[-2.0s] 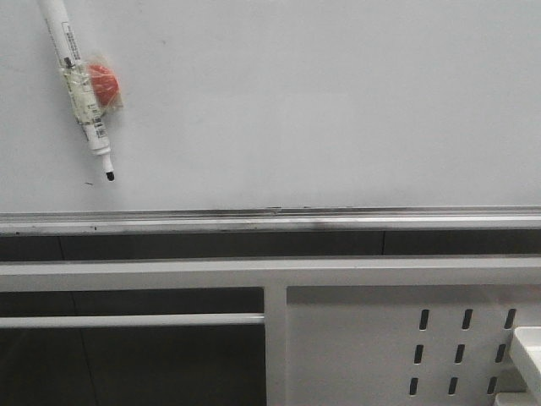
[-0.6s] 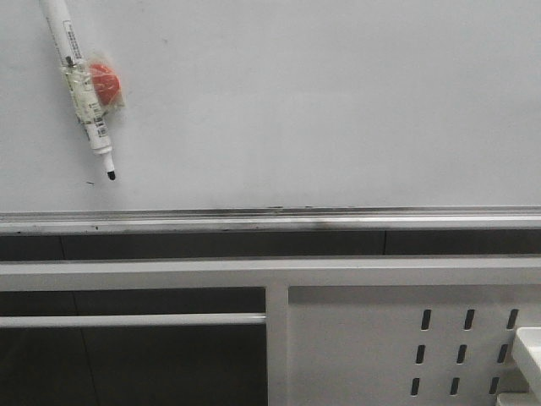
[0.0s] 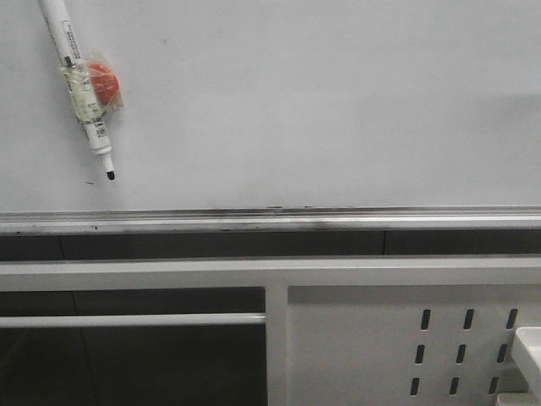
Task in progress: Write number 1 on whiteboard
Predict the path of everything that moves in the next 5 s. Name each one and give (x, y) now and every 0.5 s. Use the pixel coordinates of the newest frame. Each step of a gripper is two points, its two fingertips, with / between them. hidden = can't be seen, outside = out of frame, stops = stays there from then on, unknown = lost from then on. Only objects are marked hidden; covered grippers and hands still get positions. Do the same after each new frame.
white marker with red magnet: (81, 84) (81, 84) (83, 88) (89, 97) (169, 160) (184, 168) (188, 173) (180, 152) (161, 111) (207, 69) (270, 26)
robot's left gripper: outside (39, 144)/(84, 143) (90, 150)/(135, 145) (113, 146)/(122, 145) (176, 225)/(184, 229) (155, 226)/(158, 237) (164, 226)/(166, 240) (170, 223)/(172, 237) (129, 141)/(143, 178) outside outside
robot's right gripper: outside outside outside outside outside (366, 102)/(405, 75) (252, 58)/(303, 38) (264, 66)/(277, 60) (255, 32)/(269, 28) outside outside

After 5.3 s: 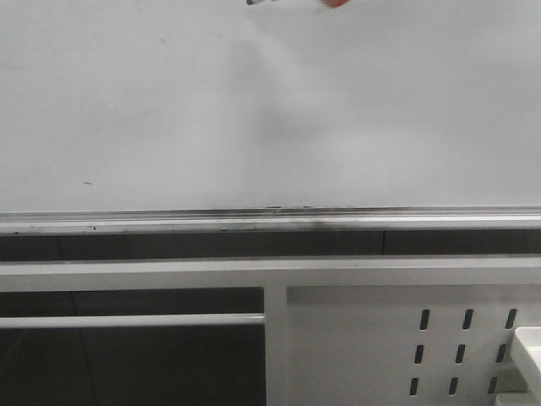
white marker with red magnet: (308, 1) hidden (328, 120) (297, 129) (223, 107) (201, 108) (190, 107) (85, 86) (5, 46) (50, 124) (70, 124)
robot's left gripper: outside outside outside outside (114, 112)/(128, 149) (162, 159)/(176, 195) (167, 168)/(172, 181) (90, 161)/(98, 164) (15, 108)/(24, 106) (59, 187)/(69, 186) (98, 179)/(107, 178)
robot's right gripper: outside outside (401, 49)/(413, 47) (348, 78)/(359, 73) outside outside outside outside outside outside outside

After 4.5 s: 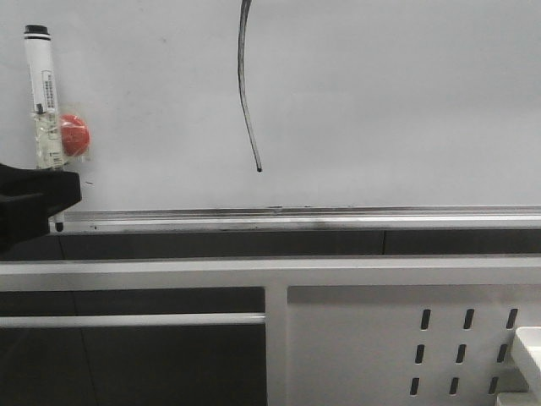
white marker with red magnet: (50, 124) (70, 124) (78, 122) stops
robot's left gripper: (59, 187)/(69, 186) (98, 179)/(107, 178) (100, 177)/(111, 176) (67, 179)/(105, 177) outside/(6, 154) (20, 158)/(21, 158) (36, 130)/(36, 130) outside stops

